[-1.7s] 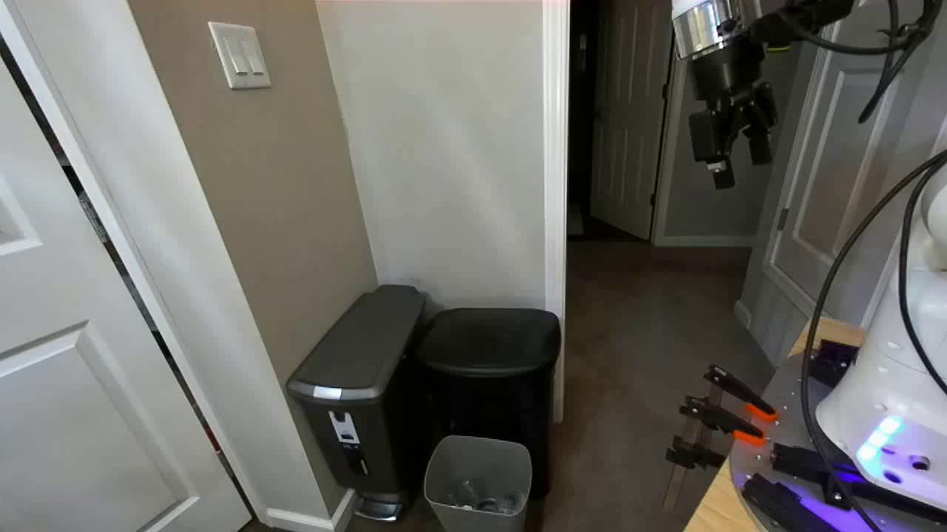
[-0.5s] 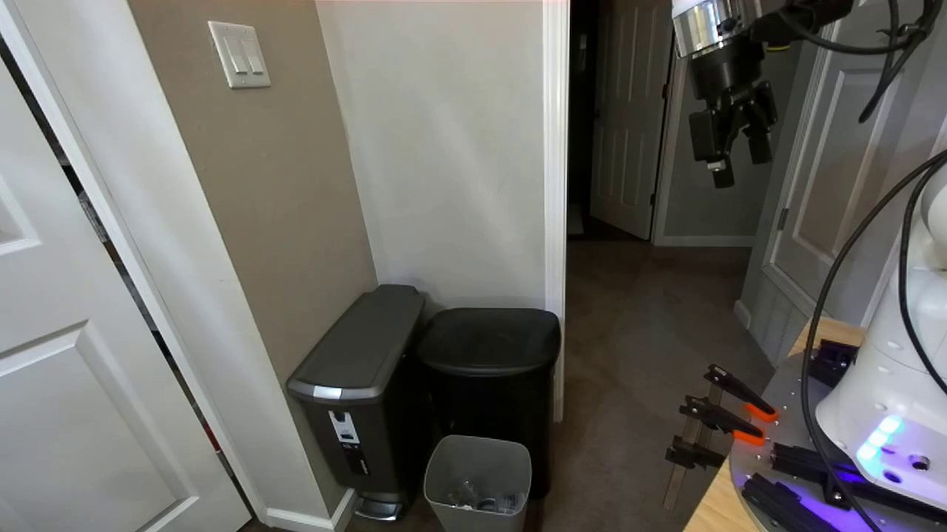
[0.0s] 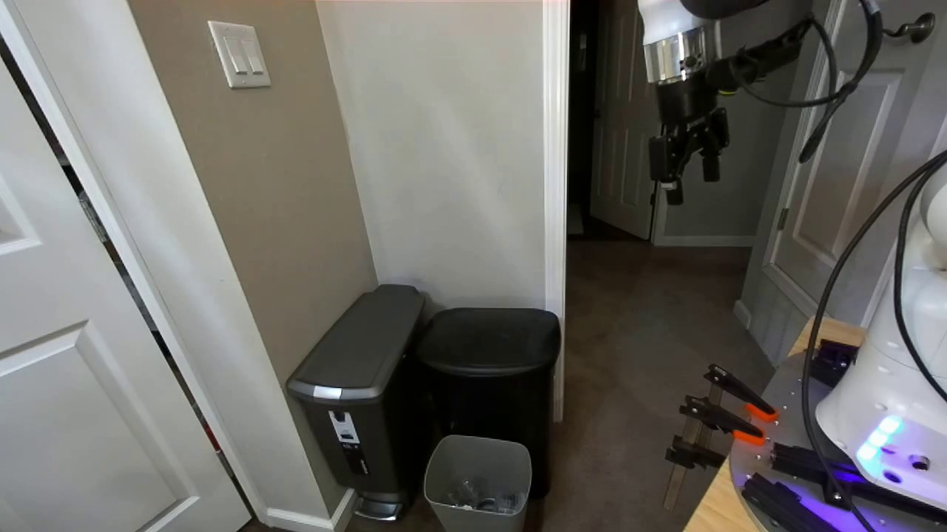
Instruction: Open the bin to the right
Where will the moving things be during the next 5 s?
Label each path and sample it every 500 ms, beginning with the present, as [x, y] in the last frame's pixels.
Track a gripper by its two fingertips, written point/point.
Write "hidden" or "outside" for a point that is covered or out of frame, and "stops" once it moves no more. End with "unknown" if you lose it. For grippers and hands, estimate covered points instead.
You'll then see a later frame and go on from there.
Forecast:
gripper: [713, 181]/[678, 203] [657, 200]/[624, 225] [623, 211]/[593, 237] [620, 213]/[590, 239] [610, 215]/[582, 241] [539, 235]/[516, 260] [497, 262]/[478, 288] [489, 277]/[472, 305] [489, 276]/[473, 304] [482, 292]/[468, 322] [476, 311]/[467, 344]

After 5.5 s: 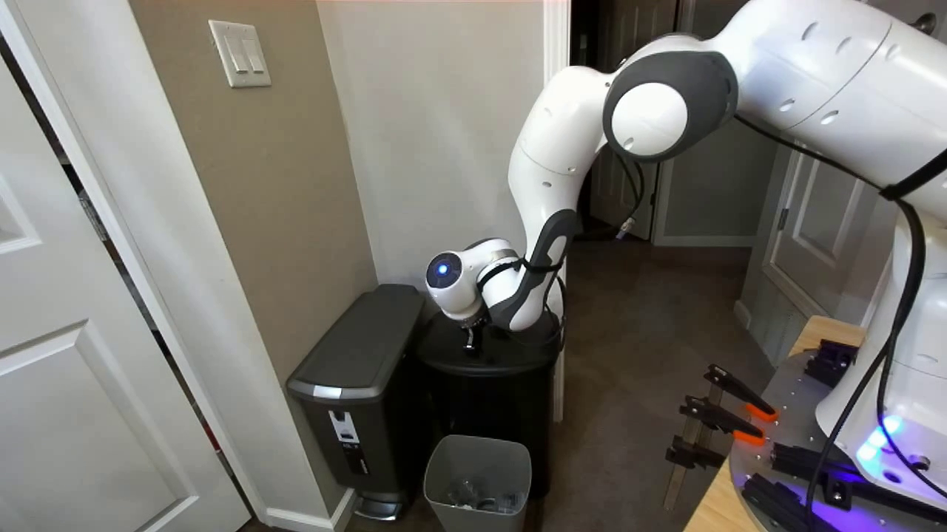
black bin lid: [488, 340] [488, 340] [488, 340] [488, 340] [488, 340] [488, 337] [489, 328] [490, 317] [491, 309] [491, 301] [491, 294]
gripper: [484, 318]/[479, 351] [478, 322]/[473, 354] [477, 322]/[472, 354] [469, 336]/[465, 370] [467, 356]/[464, 390] [461, 340]/[462, 373] [462, 320]/[465, 352] [468, 298]/[470, 330] [472, 281]/[475, 313] [474, 270]/[475, 302] [483, 256]/[480, 287]

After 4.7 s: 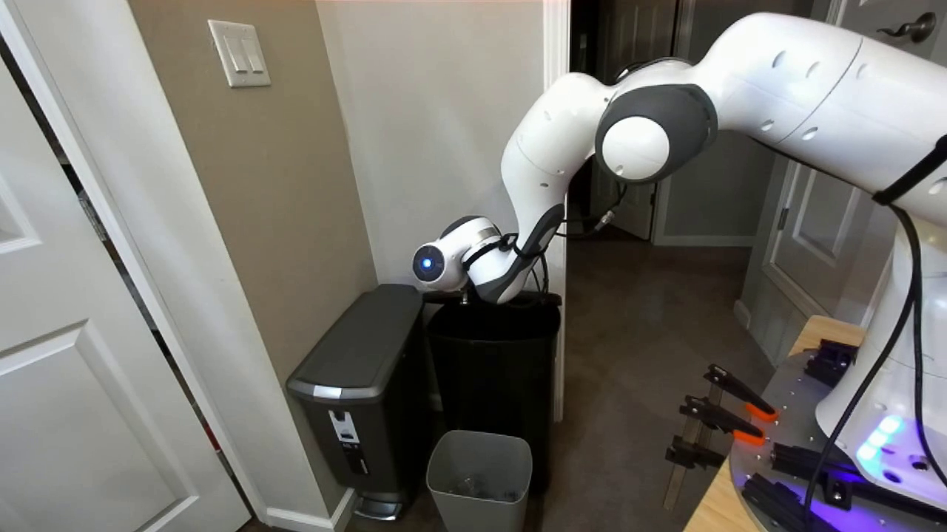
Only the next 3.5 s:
black bin lid: [491, 299] [491, 292] [491, 285] [491, 279] [491, 272] [492, 269] stops
gripper: [476, 266]/[476, 297] [486, 252]/[482, 283] [490, 241]/[484, 270] [494, 226]/[484, 254] [498, 216]/[487, 244] [500, 210]/[488, 238] [502, 206]/[489, 233] [514, 193]/[498, 219]

